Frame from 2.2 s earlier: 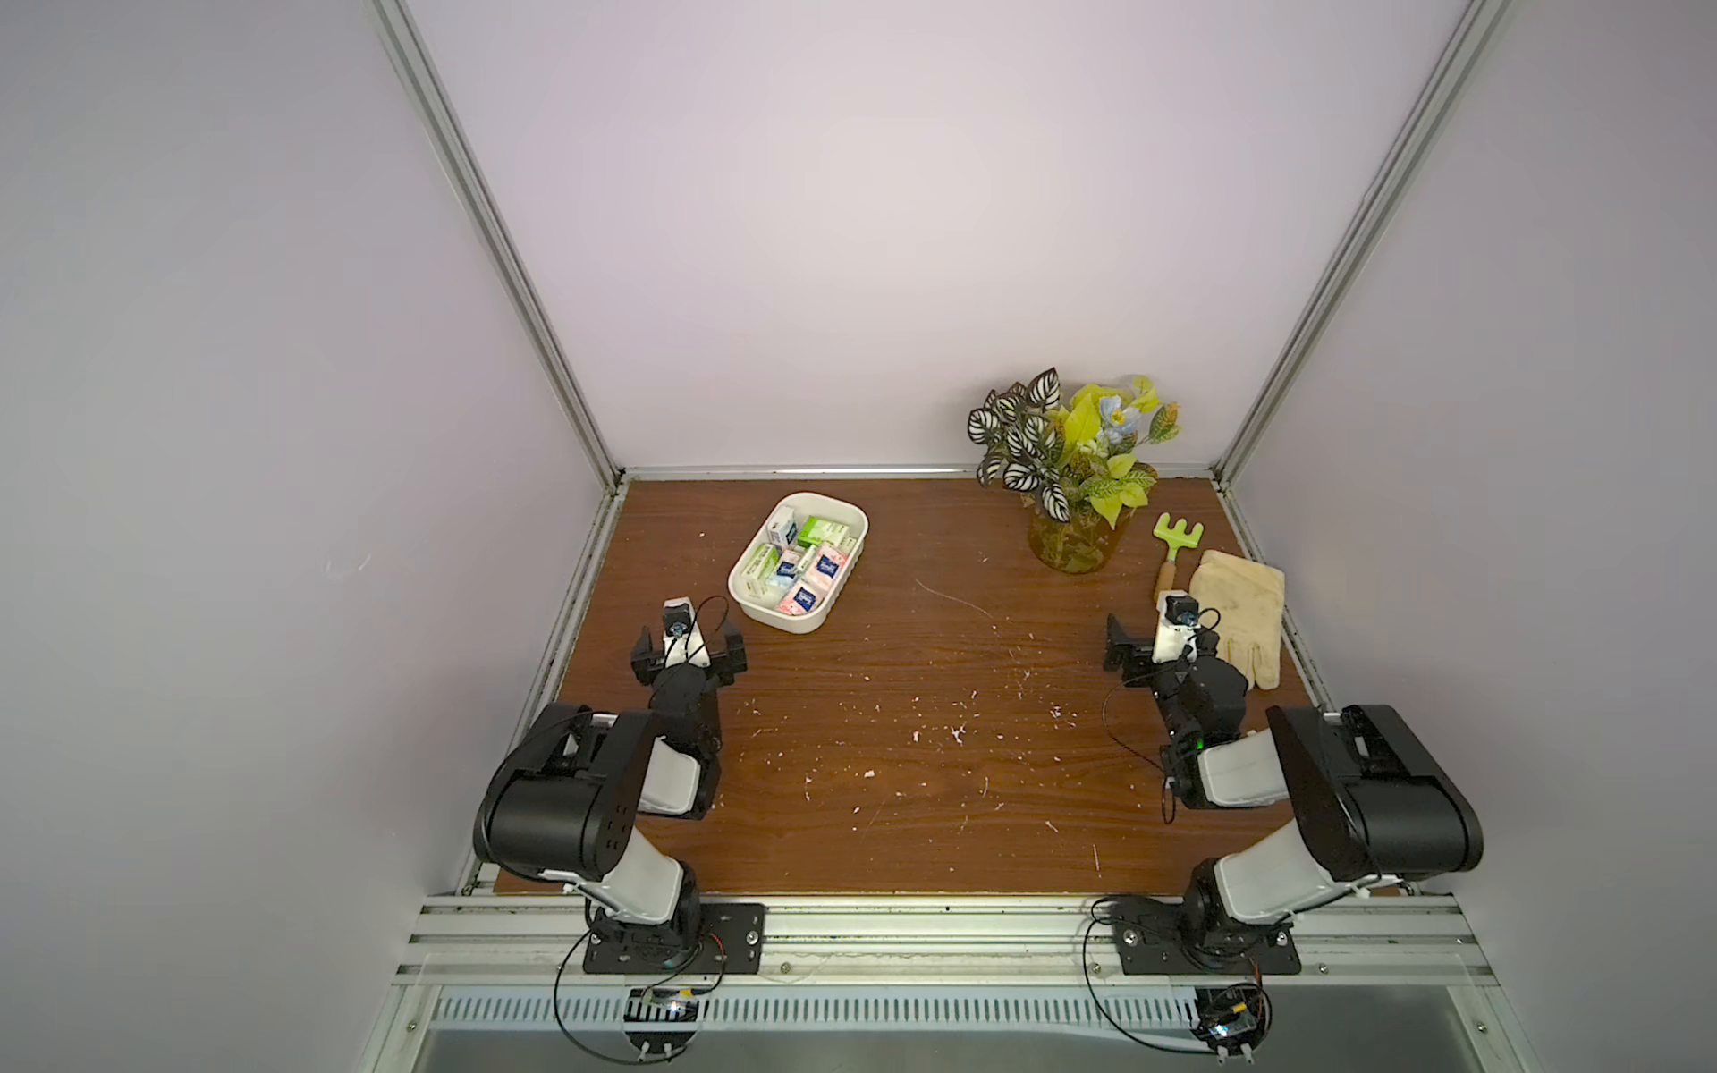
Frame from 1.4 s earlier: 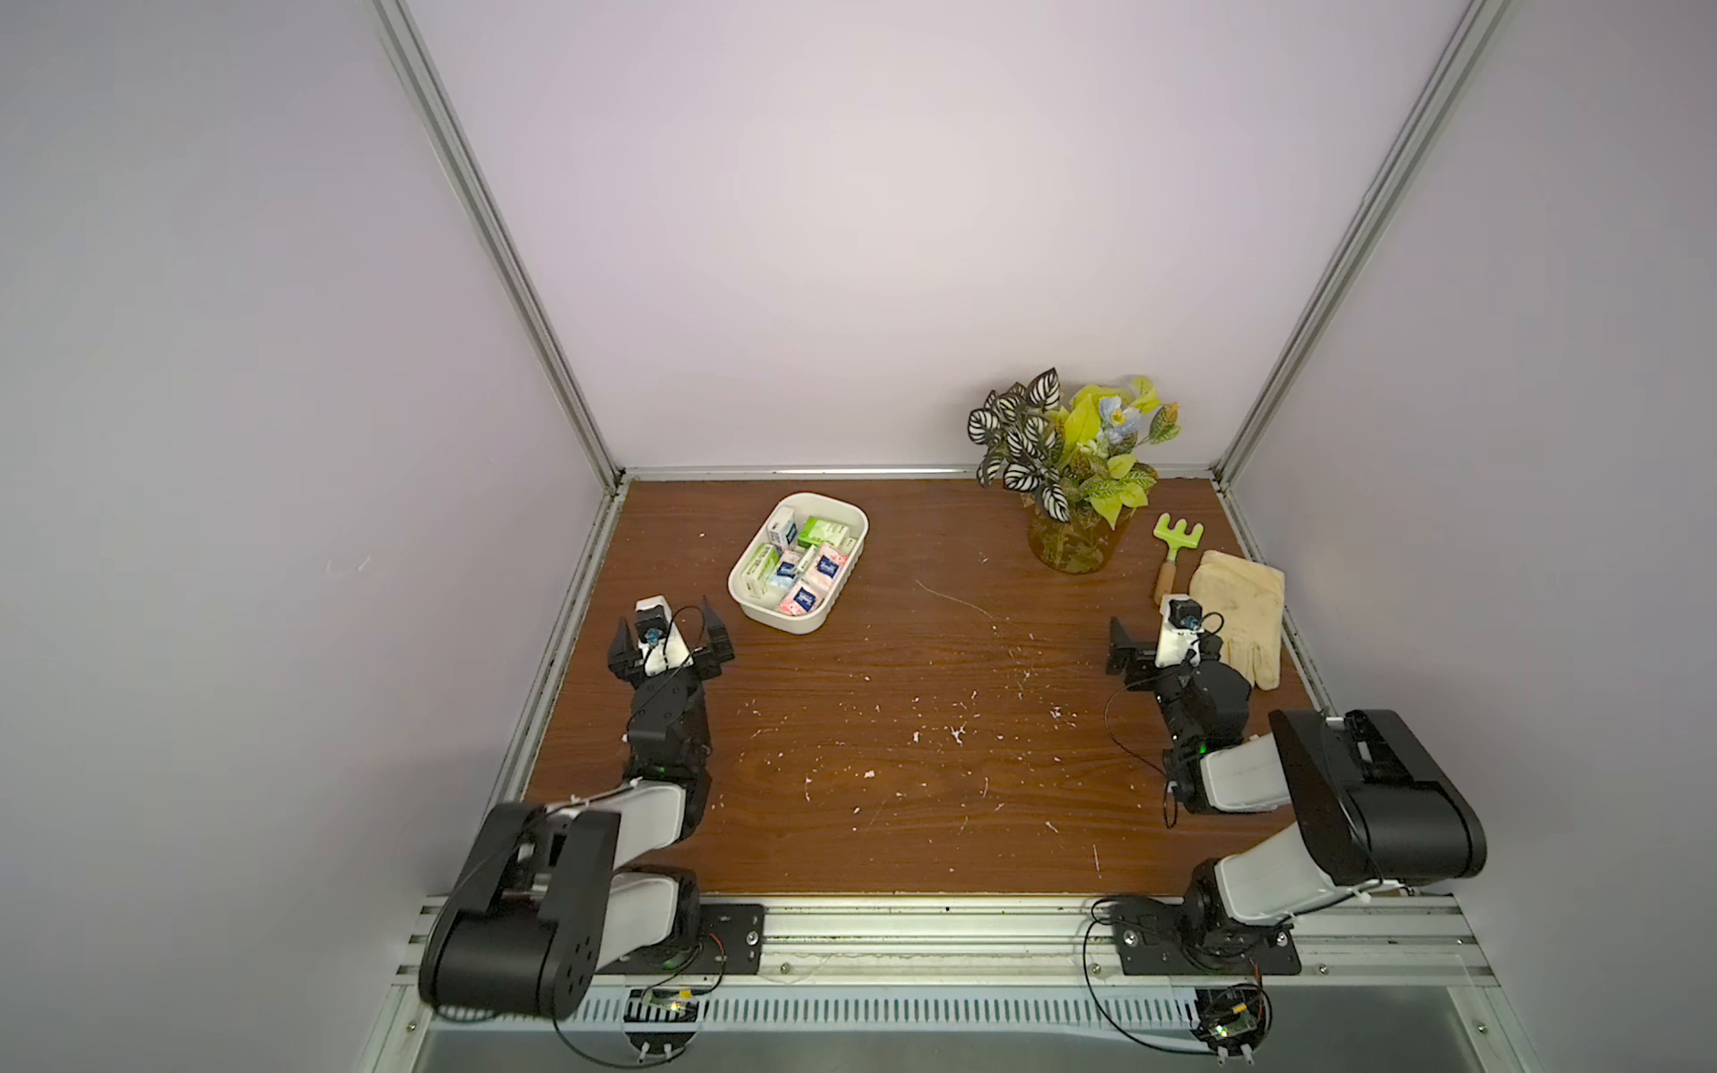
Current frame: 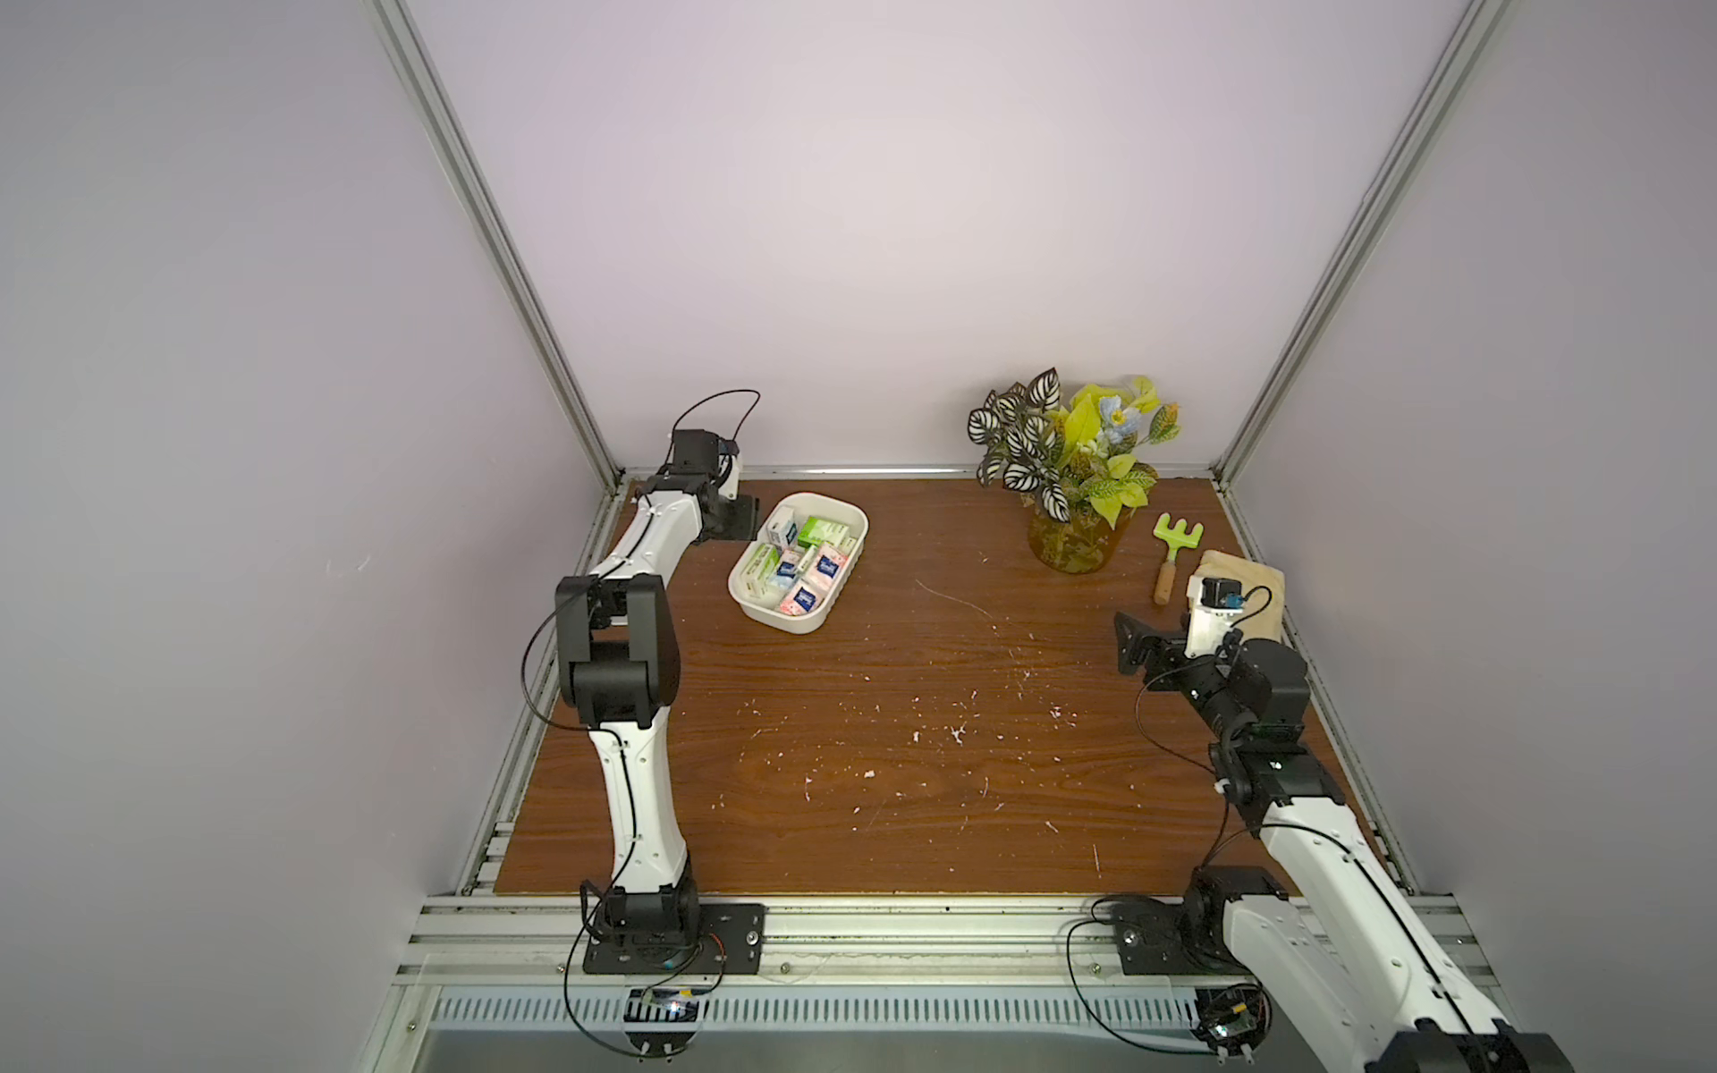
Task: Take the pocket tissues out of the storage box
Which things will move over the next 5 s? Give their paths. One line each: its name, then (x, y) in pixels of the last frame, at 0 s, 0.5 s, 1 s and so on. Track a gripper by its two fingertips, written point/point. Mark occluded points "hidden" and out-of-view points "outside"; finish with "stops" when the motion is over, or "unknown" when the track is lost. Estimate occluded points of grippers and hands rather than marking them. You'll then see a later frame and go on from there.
white storage box: (799, 561) (797, 561) (794, 561) (797, 577) (808, 630) (809, 657) stops
green tissue pack: (824, 531) (821, 531) (818, 531) (813, 542) (824, 590) (824, 615) (824, 625) stops
pink and blue tissue pack: (783, 528) (782, 528) (781, 528) (773, 547) (781, 598) (779, 625) stops
pink tissue pack: (826, 566) (824, 566) (821, 566) (829, 574) (845, 630) (847, 655) (848, 665) stops
robot's left gripper: (729, 518)/(762, 518) (745, 531)/(765, 532) (758, 532)/(760, 533) (759, 563)/(759, 563) (766, 616)/(766, 616) (764, 656)/(769, 656) (740, 632)/(766, 629) (718, 660)/(766, 649) stops
robot's right gripper: (1115, 616)/(1177, 616) (1116, 617)/(1179, 616) (1116, 618)/(1180, 617) (1117, 602)/(1180, 603) (1067, 597)/(1126, 591) (1000, 604)/(1055, 597) (886, 592)/(934, 558) (820, 589)/(835, 549) (811, 618)/(812, 579) (814, 636)/(813, 600) (814, 645)/(810, 606)

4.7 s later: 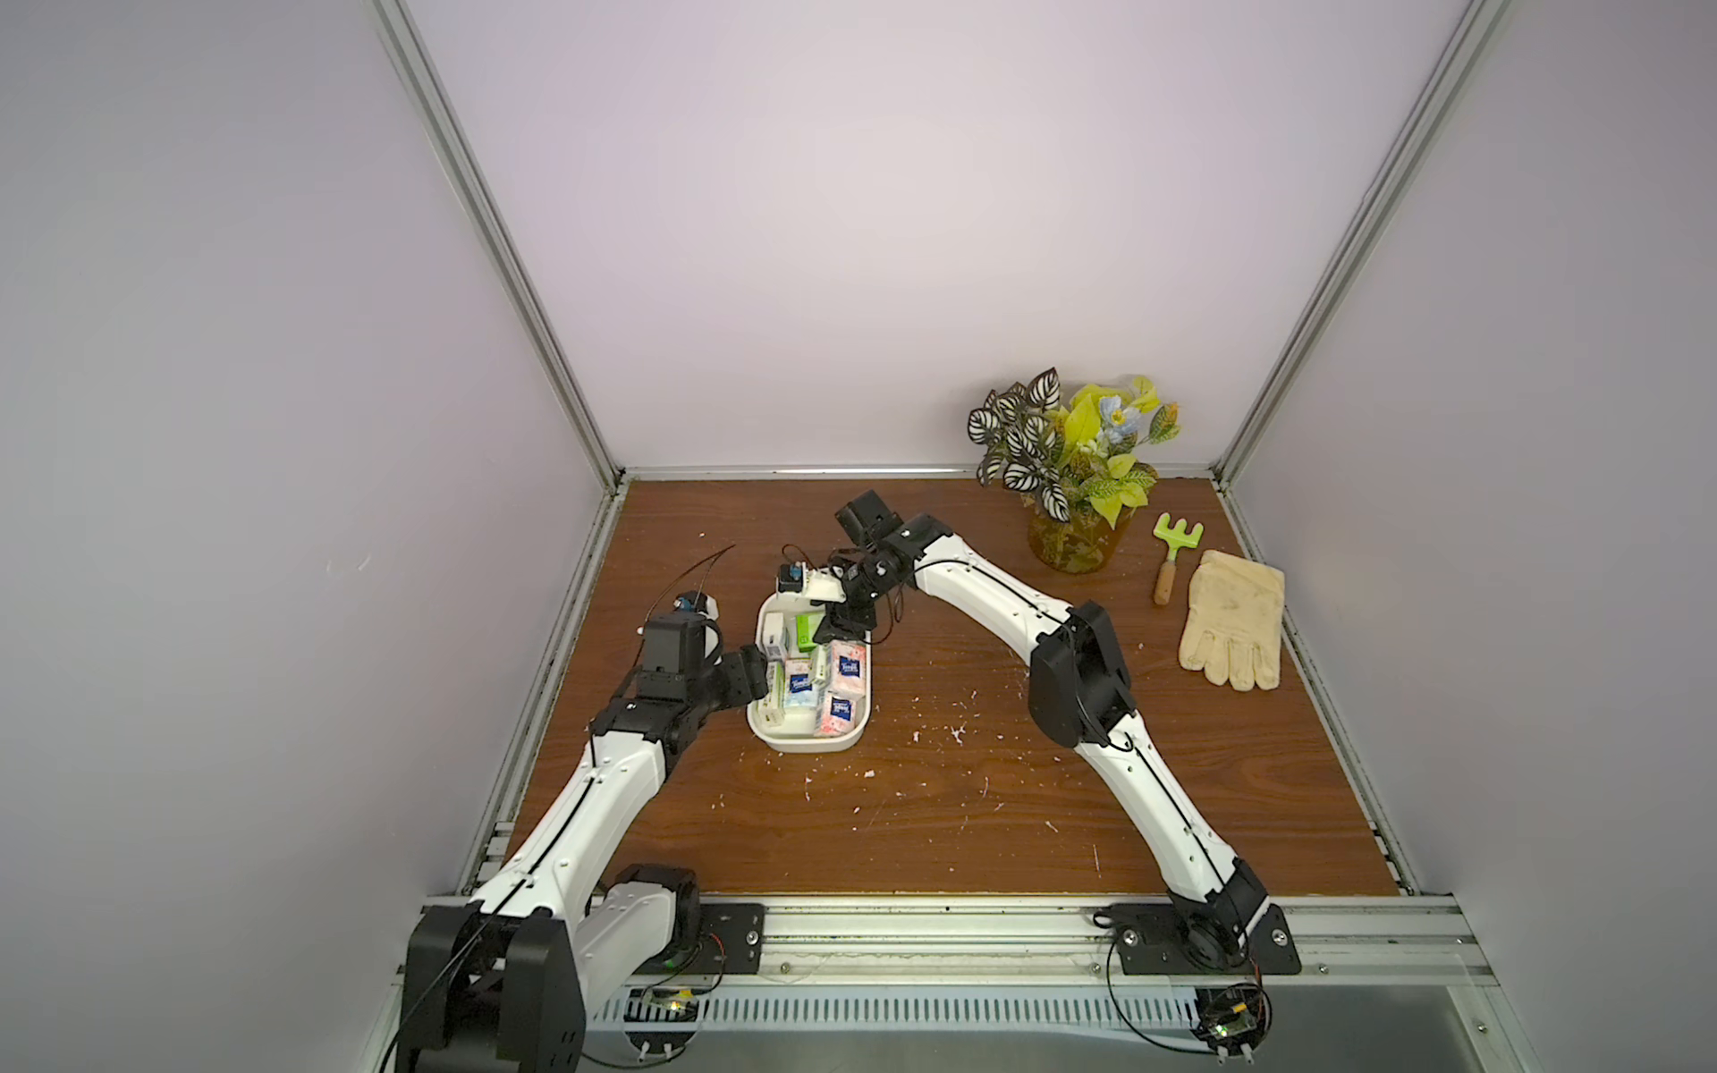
green tissue pack: (821, 628) (821, 630) (821, 630) (813, 636) (815, 594) (843, 593) (890, 620) (918, 636) stops
robot's right gripper: (813, 640)/(811, 603) (814, 648)/(810, 608) (816, 651)/(811, 611) (812, 654)/(808, 621) (800, 617)/(808, 586) (850, 584)/(878, 565) (899, 616)/(932, 611) (892, 628)/(925, 626) (893, 633)/(936, 630) (880, 609)/(930, 604) (790, 584)/(834, 581)

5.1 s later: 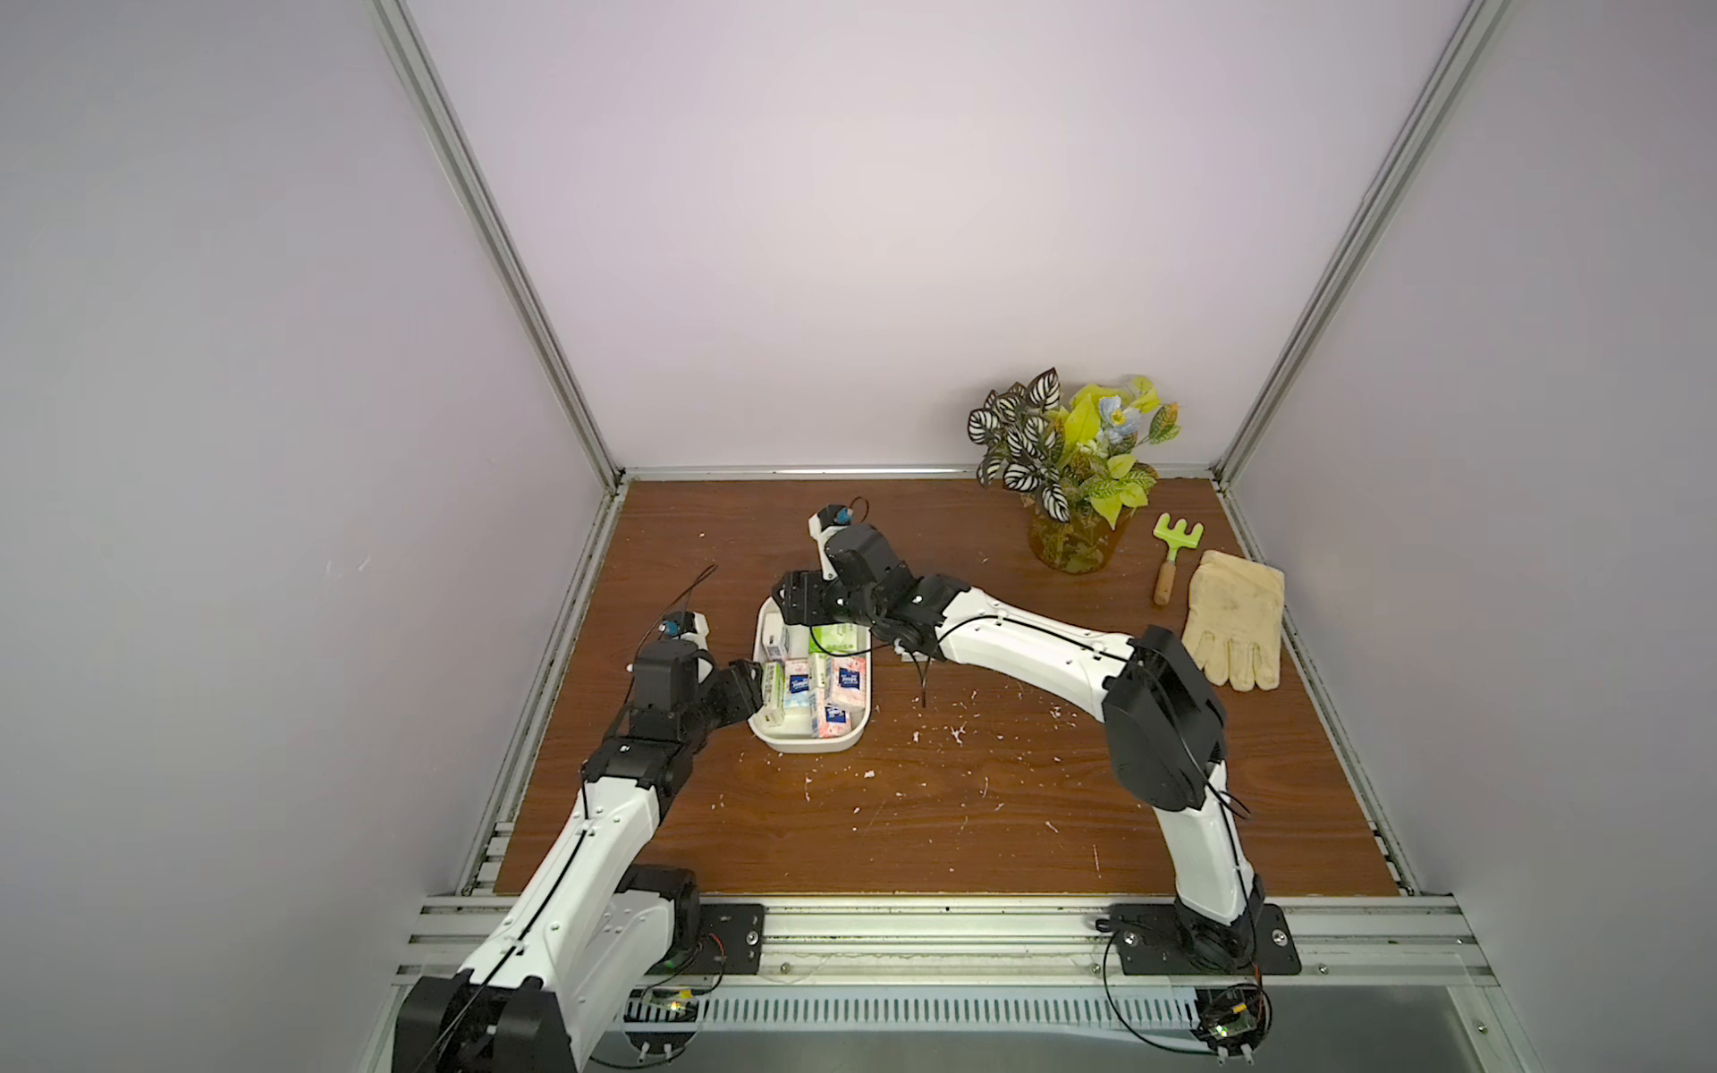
pink and blue tissue pack: (778, 636) (778, 636) (778, 636) hidden hidden (791, 617) (833, 578) (943, 584) (981, 634) stops
robot's right gripper: (772, 592)/(815, 589) (747, 622)/(787, 620) (757, 624)/(793, 622) (763, 626)/(796, 623) (778, 627)/(804, 625) (782, 616)/(796, 615) (832, 557)/(844, 552) (941, 582)/(951, 574) (981, 643)/(984, 631) (977, 646)/(978, 635) (969, 635)/(968, 625)

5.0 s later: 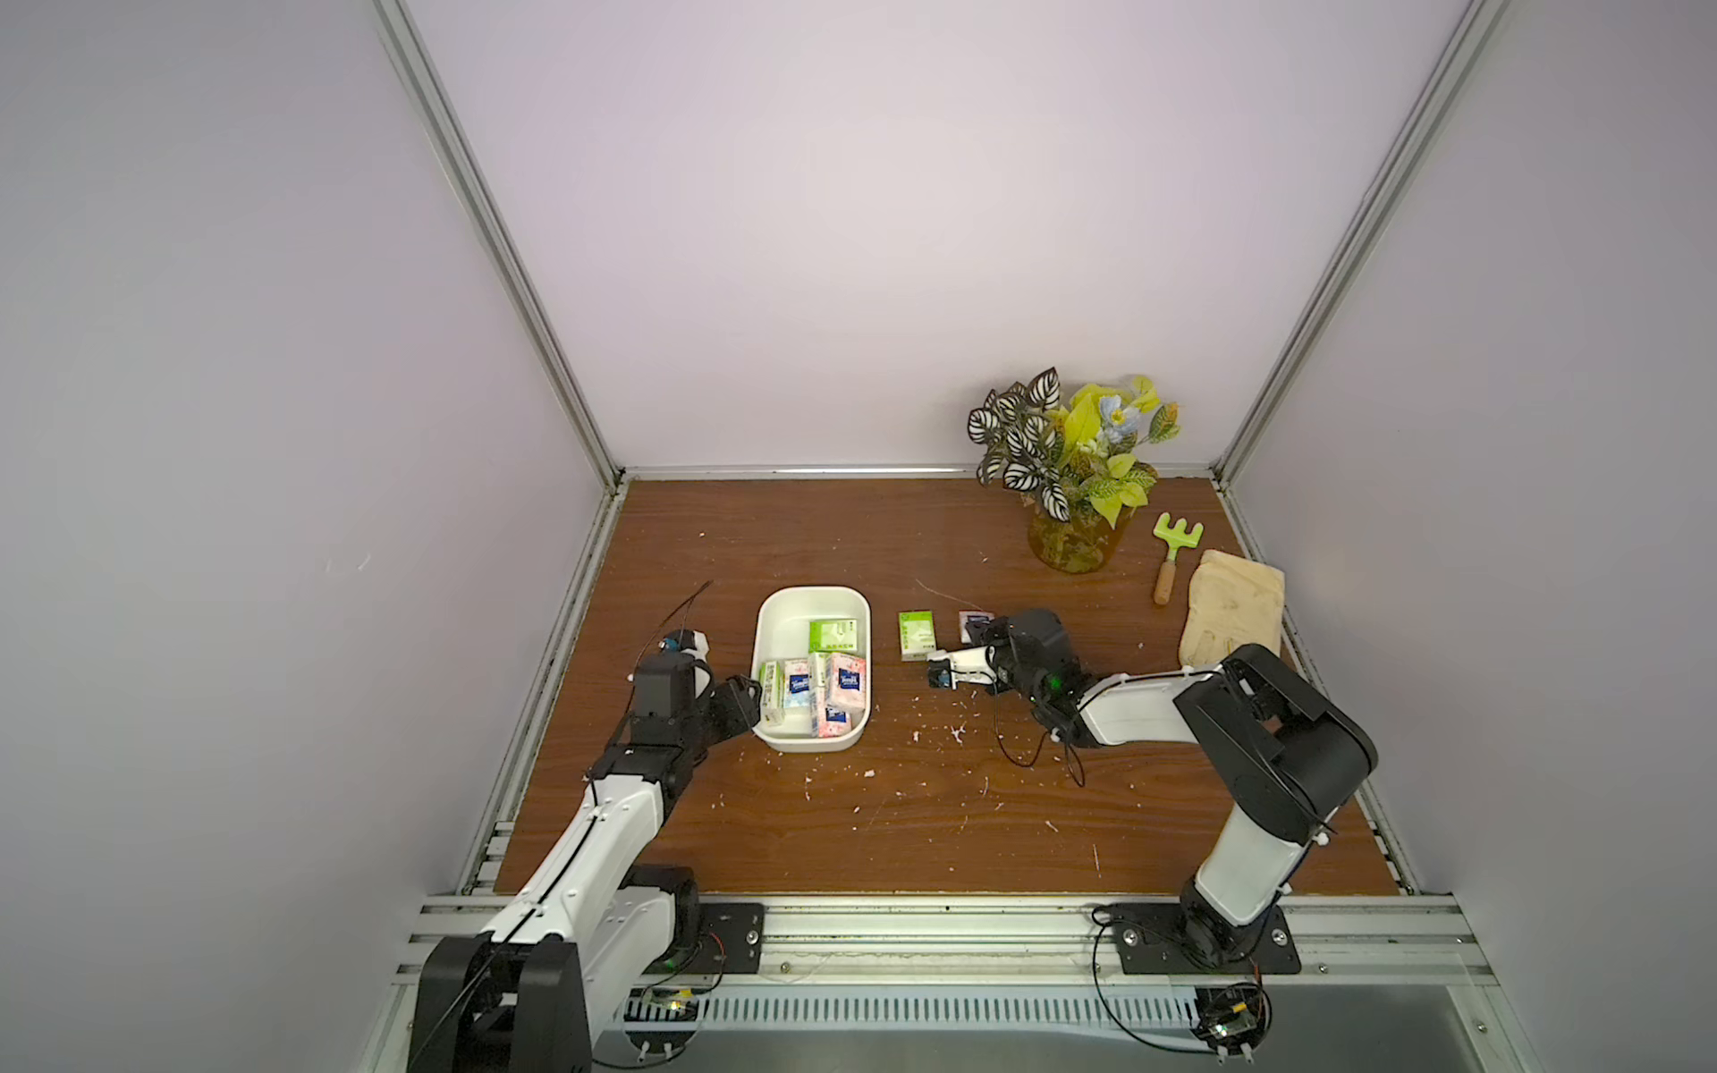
robot's right gripper: (969, 636)/(968, 626) (970, 633)/(969, 623) (970, 647)/(968, 622) (968, 654)/(968, 606) (907, 573)/(938, 515) (823, 570)/(871, 549) (810, 651)/(862, 643) (804, 682)/(857, 673) (803, 695)/(856, 685) (784, 690)/(833, 678) (760, 662)/(811, 646)

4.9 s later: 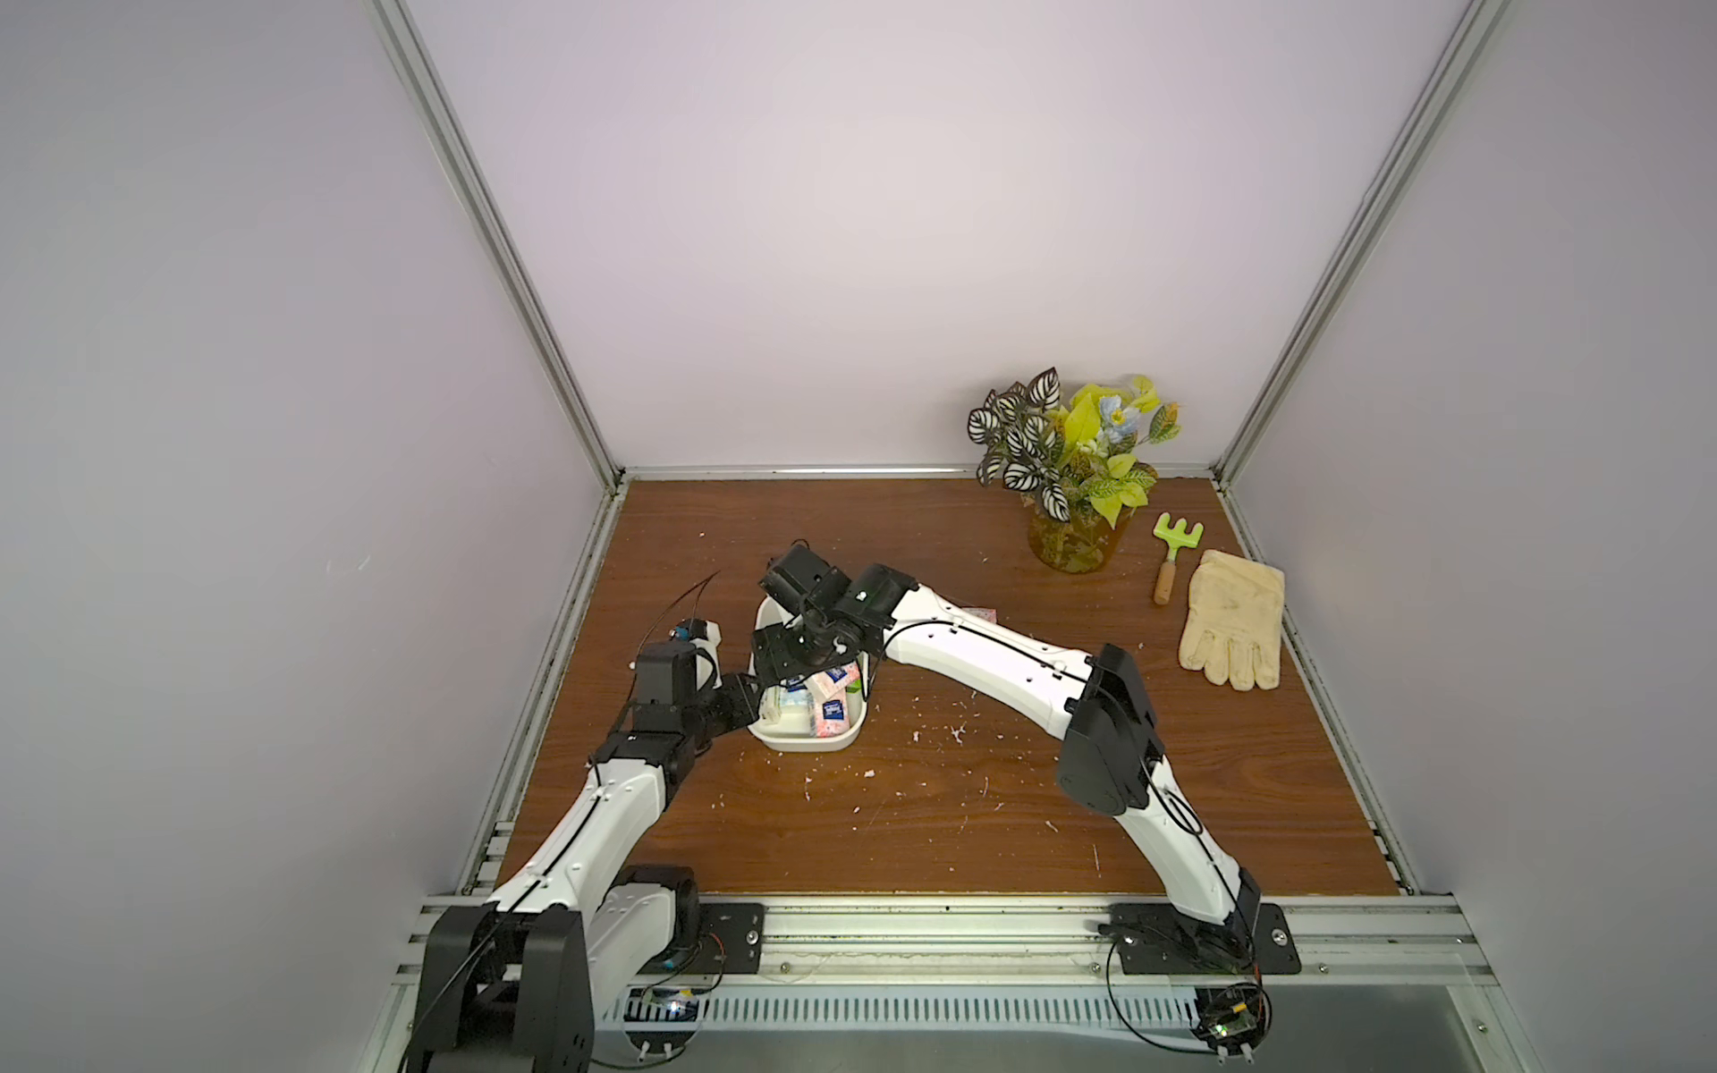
pink tissue pack: (837, 673) (834, 671) (834, 671) (834, 671) (838, 672) (840, 673) (840, 673) (839, 666) (840, 636) (899, 591) (1002, 594)
robot's right gripper: (757, 666)/(806, 652) (797, 687)/(833, 636) (863, 681)/(859, 617) (854, 692)/(829, 628) (840, 707)/(813, 649) (834, 704)/(811, 654) (828, 704)/(808, 662) (822, 698)/(809, 658) (804, 656)/(805, 615) (862, 570)/(889, 541) (999, 589)/(1034, 582)

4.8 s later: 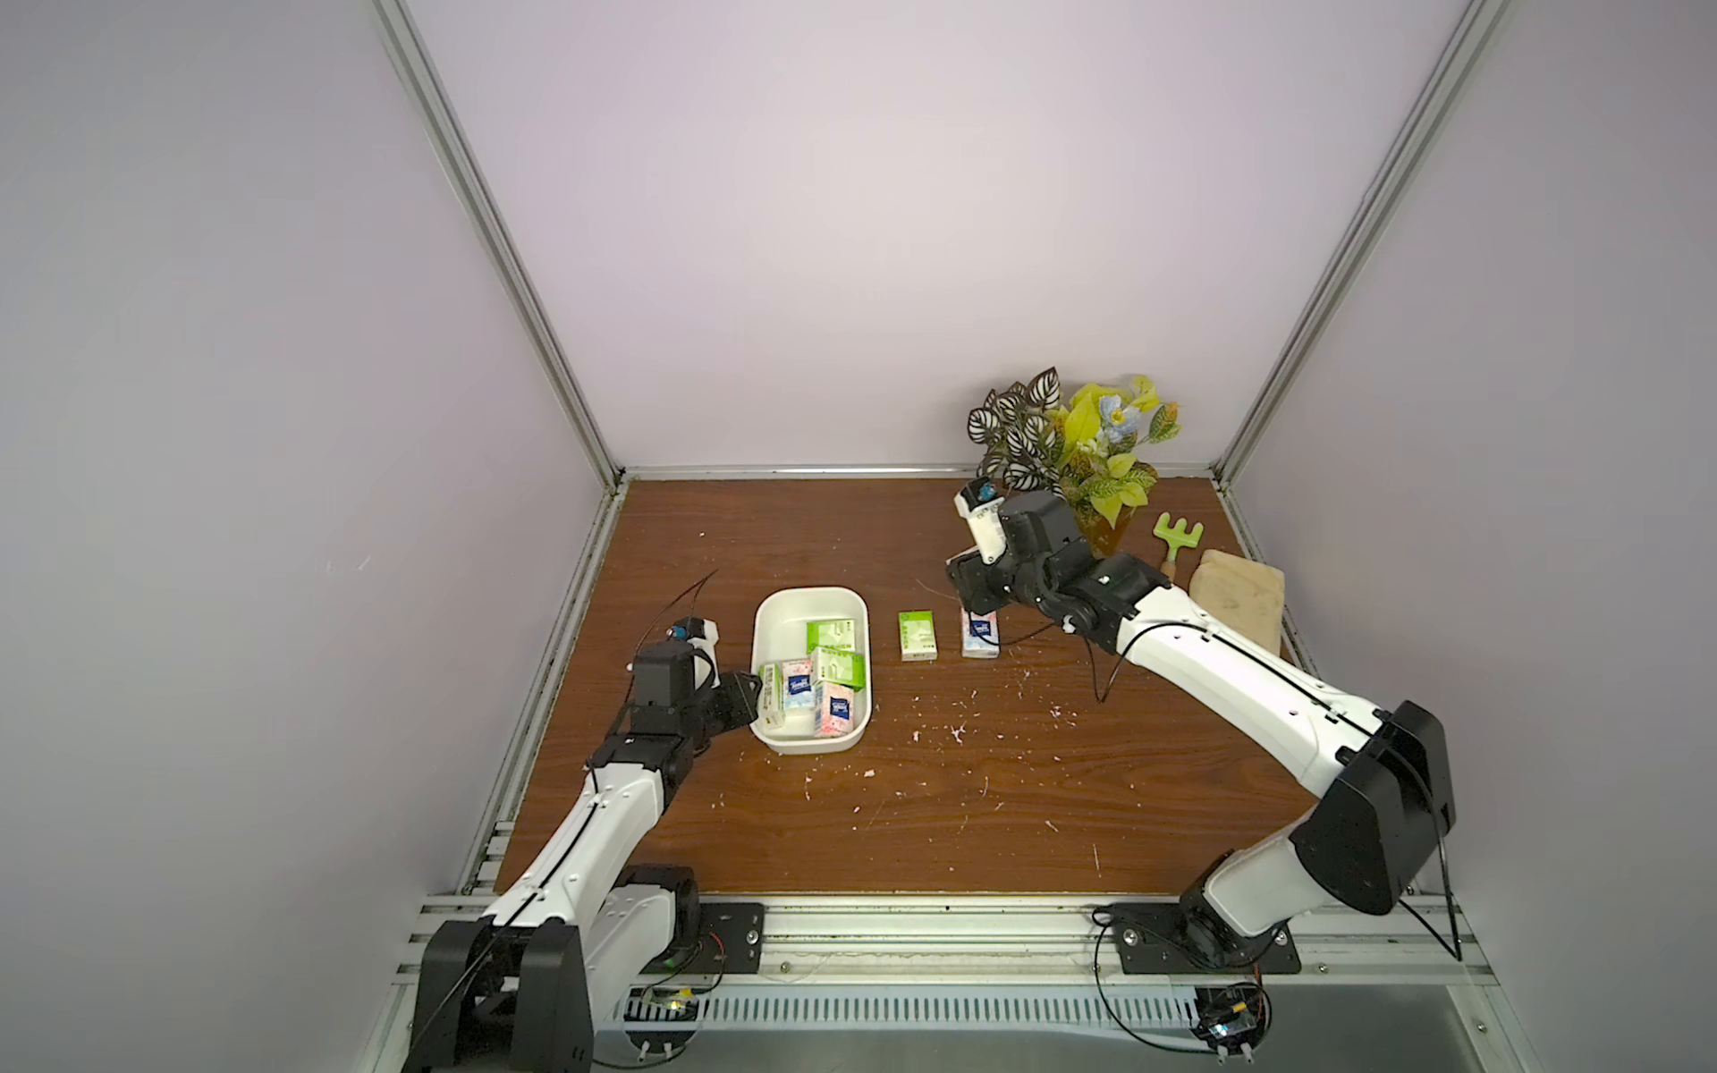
pink tissue pack: (976, 577) (1041, 619) (1046, 623) (1044, 635) (1044, 638) (1044, 638) (1044, 638) hidden hidden (1044, 638) (1044, 638)
robot's left gripper: (753, 683)/(762, 679) (749, 682)/(765, 676) (727, 654)/(767, 642) (721, 658)/(765, 643) (720, 659)/(765, 645) (725, 668)/(768, 654) (742, 691)/(773, 678) (749, 692)/(772, 682) stops
robot's right gripper: (948, 571)/(983, 556) (1029, 604)/(1065, 601) (1023, 605)/(1056, 604) (1022, 622)/(1056, 621) (1020, 615)/(1063, 613) (959, 592)/(1004, 584) (845, 632)/(875, 599) (830, 667)/(833, 623) (837, 682)/(833, 640) (832, 684)/(828, 646) (822, 691)/(818, 652)

